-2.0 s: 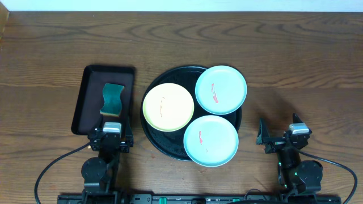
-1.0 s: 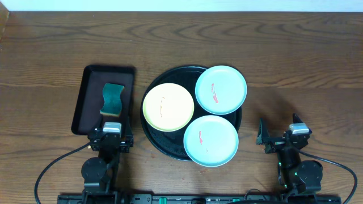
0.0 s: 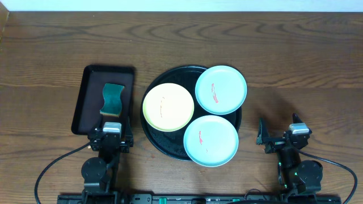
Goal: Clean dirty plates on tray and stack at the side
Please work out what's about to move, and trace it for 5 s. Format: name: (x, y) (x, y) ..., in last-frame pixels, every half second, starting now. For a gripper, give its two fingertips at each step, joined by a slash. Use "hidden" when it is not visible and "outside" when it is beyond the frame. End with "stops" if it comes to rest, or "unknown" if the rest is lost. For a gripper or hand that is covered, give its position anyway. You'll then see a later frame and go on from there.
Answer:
robot's left gripper: (103, 116)/(127, 118) (103, 116)/(127, 118) (104, 116)/(128, 118) (100, 106)/(125, 108) (94, 80)/(121, 83) (95, 69)/(121, 73) (111, 66)/(133, 68) (98, 70)/(122, 69) (75, 74)/(99, 68) (83, 81)/(105, 76) (89, 85)/(110, 81)
robot's right gripper: (261, 118)/(291, 115) (261, 118)/(292, 114) (261, 117)/(291, 113) (264, 114)/(296, 108) (267, 91)/(302, 86) (256, 65)/(287, 61) (241, 63)/(266, 60) (211, 74)/(227, 73) (194, 96)/(205, 96) (188, 107)/(196, 107) (191, 104)/(193, 103)

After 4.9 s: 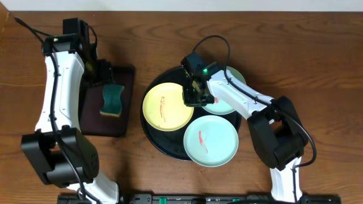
green sponge: (112, 100) (112, 100) (112, 100) (112, 100) (111, 99) (105, 90) (103, 86) (120, 93) (148, 104) (162, 114) (159, 102)
robot's left gripper: (88, 86)/(110, 81) (89, 85)/(111, 81) (97, 91)/(115, 89) (107, 102)/(121, 101) (113, 100)/(115, 100) (103, 81)/(104, 81) (102, 80)/(103, 80) (117, 82)/(119, 82) (153, 102)/(155, 101) (167, 113)/(169, 113) (156, 92)/(158, 92)

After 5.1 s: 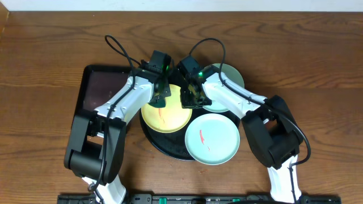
green sponge: (158, 98) (160, 116) (163, 107) (155, 93) (157, 103) (158, 99) (155, 109) (156, 108) (157, 107) (152, 98) (140, 92)
mint green plate: (219, 88) (218, 87) (220, 90) (221, 95) (217, 87) (217, 87) (211, 82) (215, 87) (219, 92) stops
mint green plate: (212, 139) (213, 138) (208, 141) (199, 143) (210, 138) (210, 138) (217, 133) (210, 137) (203, 142) stops
robot's left gripper: (156, 92)/(157, 92) (162, 113)/(164, 112) (164, 102)/(165, 102) (151, 86)/(152, 86) (163, 91)/(165, 91) (159, 86)/(161, 86) (159, 106)/(161, 106) (162, 120)/(163, 120) (157, 101)/(158, 101) (154, 83)/(156, 83) (137, 82)/(138, 82)

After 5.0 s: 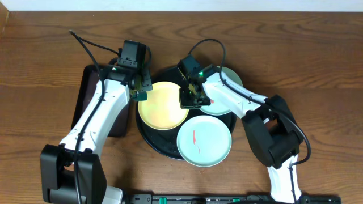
yellow plate: (163, 105) (175, 102) (199, 86) (207, 77) (190, 81) (185, 65) (187, 59) (195, 67) (203, 75) (234, 82) (263, 100)
robot's left gripper: (137, 82)/(138, 82) (135, 82)/(137, 82) (135, 82)/(137, 82) (135, 82)/(137, 82) (134, 81)/(136, 80) (129, 81)/(131, 80) (129, 81)/(131, 80) (129, 81)/(131, 80) (130, 81)/(132, 80) (135, 83)/(136, 82) (138, 85)/(139, 84)
robot's right gripper: (189, 106)/(189, 106) (194, 95)/(194, 95) (223, 83)/(223, 83) (244, 74)/(244, 74) (213, 77)/(213, 77) (206, 68)/(206, 68) (205, 63)/(205, 63) (205, 65)/(205, 65) (213, 77)/(213, 77) (290, 83)/(290, 83) (300, 111)/(300, 111)

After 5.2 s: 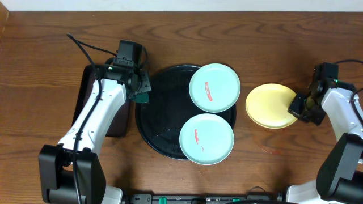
mint green plate: (214, 88) (214, 88) (214, 88) (211, 89) (206, 89) (208, 90) (207, 90) (206, 89) stops
robot's right gripper: (298, 115)/(298, 115) (282, 105)/(293, 110) (241, 99)/(249, 100) (232, 110)/(235, 110) (230, 109)/(233, 109) (236, 110)/(239, 110) (235, 112)/(240, 112) (235, 108)/(235, 109) (235, 106)/(235, 106) (238, 108)/(245, 110) (236, 113)/(245, 114)

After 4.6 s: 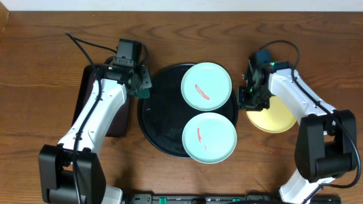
green sponge: (141, 89) (141, 89) (141, 89) (141, 89) (141, 89) (149, 90) (157, 91) (165, 98) (172, 94) (168, 87) (167, 102)
mint green plate: (206, 87) (206, 87) (207, 86) (206, 85) (197, 83) (187, 88) (177, 93) (175, 94) (175, 95) (175, 95) (174, 100)
mint green plate: (209, 138) (209, 138) (209, 138) (209, 138) (209, 138) (209, 138) (209, 138) (210, 137) (210, 137) (210, 137) (220, 130)
robot's left gripper: (138, 80)/(140, 79) (138, 80)/(140, 79) (138, 80)/(140, 79) (138, 80)/(140, 79) (138, 80)/(140, 79) (140, 80)/(142, 79) (154, 82)/(155, 82) (165, 92)/(166, 92) (174, 85)/(175, 85) (166, 79)/(168, 79) (172, 97)/(174, 97)
robot's right gripper: (239, 108)/(246, 109) (235, 113)/(244, 114) (228, 80)/(239, 80) (228, 71)/(230, 71) (220, 76)/(220, 76) (201, 88)/(201, 88) (200, 92)/(200, 92) (198, 92)/(198, 92) stops

